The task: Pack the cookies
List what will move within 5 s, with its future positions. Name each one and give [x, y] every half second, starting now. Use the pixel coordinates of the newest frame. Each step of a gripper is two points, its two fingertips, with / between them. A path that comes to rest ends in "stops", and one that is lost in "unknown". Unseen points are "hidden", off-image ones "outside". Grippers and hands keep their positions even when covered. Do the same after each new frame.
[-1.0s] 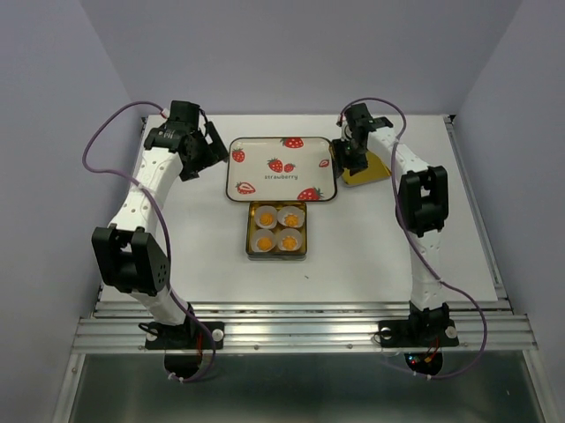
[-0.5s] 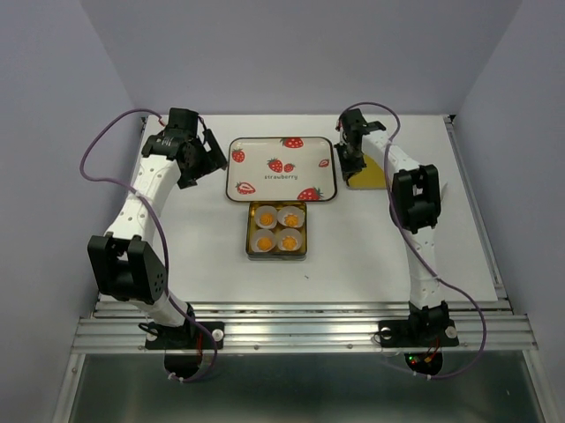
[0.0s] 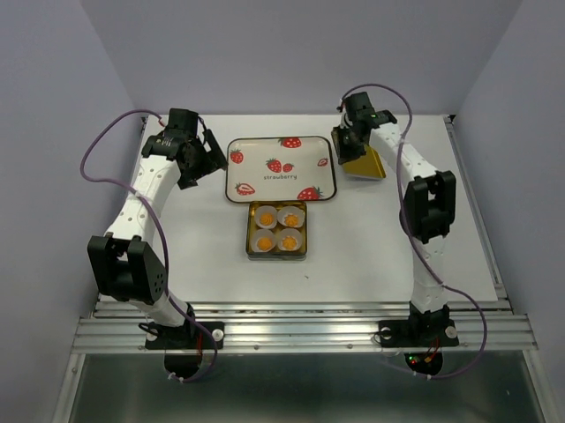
snowman tin lid: [359, 158] [314, 149] [287, 191] [297, 210] [297, 223] [300, 235] [302, 240] [295, 242] [287, 242] [282, 242] [279, 241]
gold cookie tin: [276, 230] [276, 230] [276, 230] [276, 230] [278, 237] [280, 243] stops
robot's left gripper: [197, 182]/[223, 168] [200, 172]/[227, 157] [202, 169]/[228, 155] [209, 160]/[234, 146] [211, 168]/[236, 155] [216, 171]/[241, 159] [220, 174]/[244, 163] [226, 180]/[251, 170] [226, 197]/[250, 186] [228, 210]/[252, 199] [233, 226]/[256, 214]
robot's right gripper: [340, 162]/[340, 162] [301, 150]/[301, 150] [294, 188]/[294, 188] [301, 205]/[301, 205] [309, 224]/[309, 224] [319, 233]/[317, 239] [325, 242]/[325, 252] [316, 248]/[320, 257] [313, 242]/[318, 247] [308, 235]/[312, 239] [303, 232]/[310, 237]

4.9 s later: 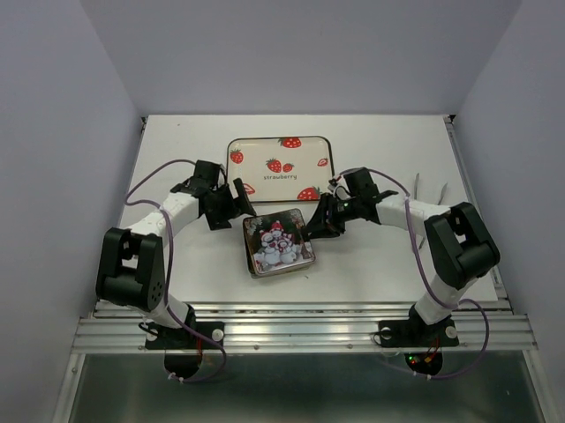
snowman tin lid: [279, 241] [280, 241] [278, 241] [275, 240] [275, 240] [275, 239] [275, 239] [274, 239] [274, 239] [273, 238] [270, 235]
robot's left gripper: [231, 225]/[255, 213] [237, 231]/[260, 219] [234, 243]/[257, 231] [239, 246]/[261, 234] [235, 247]/[258, 234] [236, 213]/[254, 203] [247, 230]/[258, 224] [247, 227]/[258, 221] [244, 206]/[256, 200] [244, 218]/[255, 213] [219, 156]/[246, 140]
robot's right gripper: [302, 232]/[308, 237] [307, 240]/[319, 246] [300, 253]/[314, 257] [294, 249]/[307, 252] [295, 246]/[309, 247] [296, 204]/[298, 204] [285, 216]/[285, 216] [283, 219]/[283, 219] [288, 219]/[288, 219] [308, 269]/[308, 269] [313, 182]/[342, 192]

